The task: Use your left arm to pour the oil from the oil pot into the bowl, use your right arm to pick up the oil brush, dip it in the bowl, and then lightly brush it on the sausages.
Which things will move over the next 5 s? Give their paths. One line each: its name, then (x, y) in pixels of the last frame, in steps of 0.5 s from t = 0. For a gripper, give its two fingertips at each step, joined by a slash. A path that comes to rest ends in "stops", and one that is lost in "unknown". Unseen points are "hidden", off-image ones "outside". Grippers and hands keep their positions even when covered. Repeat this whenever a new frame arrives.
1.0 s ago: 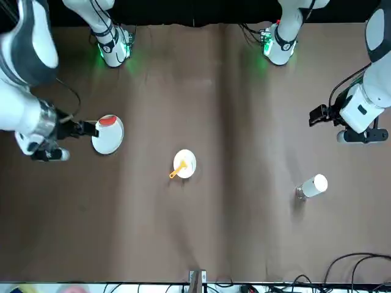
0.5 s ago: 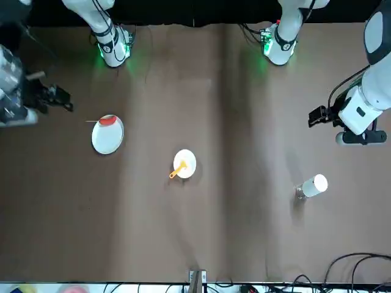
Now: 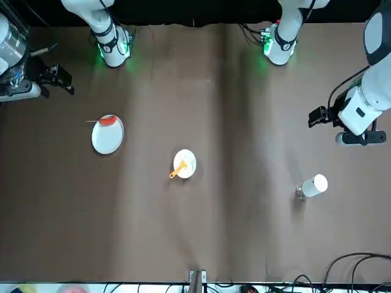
left gripper: (73, 95)/(74, 90) (67, 106)/(68, 101) (62, 116)/(64, 111) (63, 117)/(65, 112) (64, 119)/(66, 114) (65, 120)/(67, 115) (66, 119)/(68, 114) stops

